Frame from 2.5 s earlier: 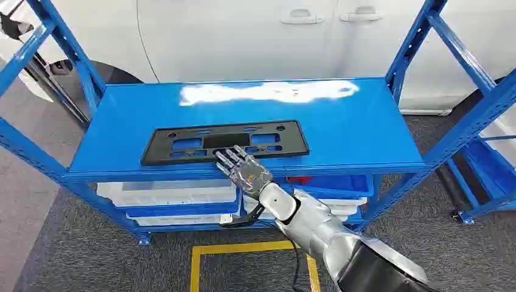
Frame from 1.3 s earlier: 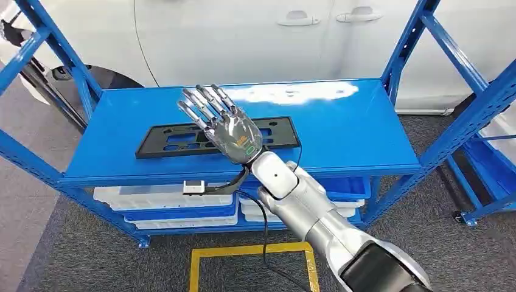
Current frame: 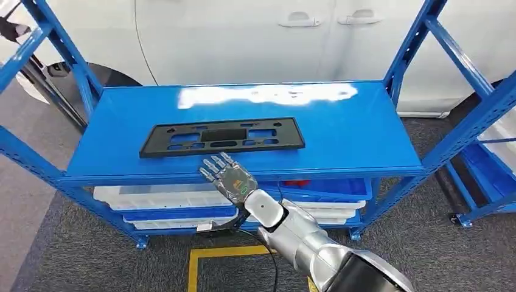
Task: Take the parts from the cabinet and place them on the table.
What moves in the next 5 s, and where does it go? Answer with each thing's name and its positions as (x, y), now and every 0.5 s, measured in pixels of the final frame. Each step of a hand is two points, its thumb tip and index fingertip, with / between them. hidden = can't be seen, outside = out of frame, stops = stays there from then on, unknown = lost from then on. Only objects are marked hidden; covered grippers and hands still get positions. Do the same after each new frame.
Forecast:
black license plate holder: (223, 137) (223, 137) (220, 136) (219, 137) (218, 137) (223, 137) (214, 147) (212, 159) (213, 165) (222, 165) (208, 125)
right robot hand: (218, 183)/(200, 169) (208, 139)/(187, 108) (192, 150)/(168, 125) (198, 151)/(176, 127) (203, 152)/(185, 129) (213, 155)/(196, 135) (214, 157)/(200, 140) (212, 165)/(198, 147) (211, 170)/(196, 154) (214, 173)/(200, 161) (214, 147)/(206, 129)

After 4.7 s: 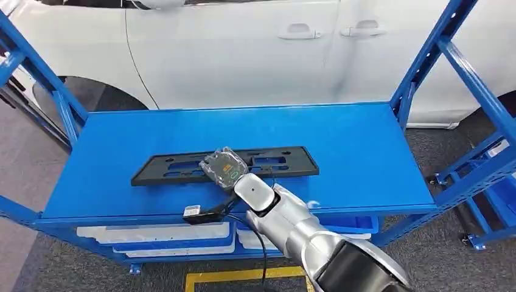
black license plate holder: (225, 165) (197, 98) (226, 99) (268, 116) (310, 133) (325, 135) (339, 137) (342, 139) (345, 142) (345, 142) (344, 137)
right robot hand: (215, 173)/(201, 164) (213, 130)/(210, 105) (237, 139)/(234, 111) (268, 162)/(262, 132) (299, 185)/(290, 153) (319, 189)/(304, 155) (339, 193)/(318, 157) (343, 194)/(322, 160) (347, 196)/(325, 163) (350, 196)/(327, 161) (351, 191)/(327, 154)

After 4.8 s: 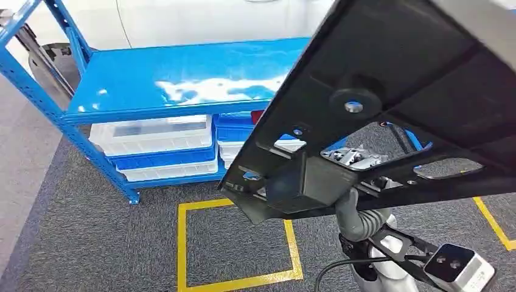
black license plate holder: (345, 137) (343, 137) (368, 155) (378, 162) (365, 152) (352, 143) (341, 136) (340, 131) (343, 129) (341, 136) (336, 138)
right robot hand: (352, 190)/(329, 154) (348, 191)/(325, 155) (379, 206)/(364, 167) (391, 212)/(380, 172) (376, 204)/(361, 166) (361, 197)/(342, 160) (346, 192)/(329, 157) (348, 188)/(330, 151) (351, 188)/(332, 145) (349, 196)/(325, 150) (346, 196)/(320, 154)

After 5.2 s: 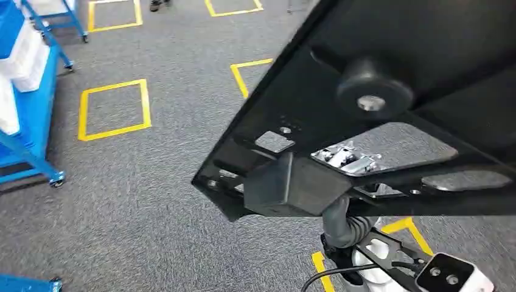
black license plate holder: (335, 139) (340, 145) (339, 146) (335, 143) (329, 138) (329, 136) (329, 134) (327, 128) (323, 123) (318, 122) (315, 124)
right robot hand: (344, 197)/(318, 155) (349, 201)/(325, 161) (349, 201)/(326, 161) (346, 198)/(321, 159) (342, 194)/(314, 155) (341, 192)/(314, 154) (340, 189)/(314, 152) (339, 184)/(314, 148) (335, 180)/(312, 144) (329, 179)/(309, 144) (326, 181)/(307, 146)

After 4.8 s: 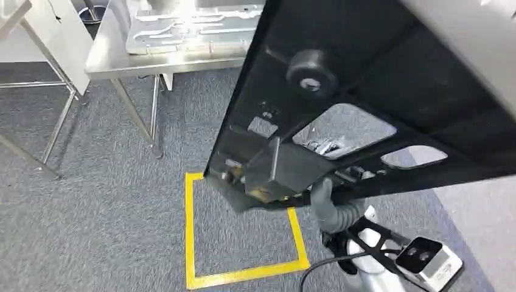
black license plate holder: (316, 123) (314, 125) (314, 125) (317, 124) (315, 123) (308, 123) (305, 123) (307, 122) (318, 108) (320, 91) (274, 69)
right robot hand: (327, 180)/(307, 145) (325, 182)/(306, 148) (326, 181)/(307, 148) (328, 179)/(310, 146) (327, 176)/(311, 144) (319, 171)/(307, 142) (316, 170)/(304, 141) (318, 168)/(307, 140) (326, 157)/(320, 130) (328, 140)/(325, 113) (297, 107)/(290, 75)

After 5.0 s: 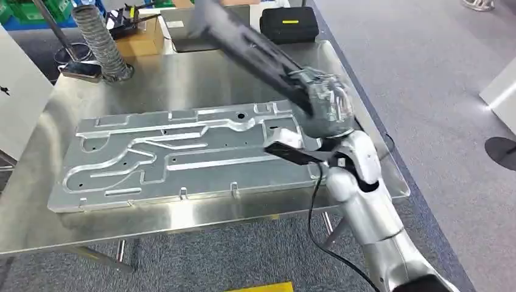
black license plate holder: (274, 69) (253, 116) (253, 145) (250, 149) (249, 149) (251, 149) (248, 139) (246, 122) (245, 105) (241, 88) (228, 73)
right robot hand: (297, 107)/(290, 75) (252, 134)/(240, 115) (242, 154)/(229, 142) (244, 159)/(224, 138) (295, 171)/(302, 135) (381, 188)/(439, 135) (430, 205)/(503, 163) (417, 264)/(461, 234) outside outside outside

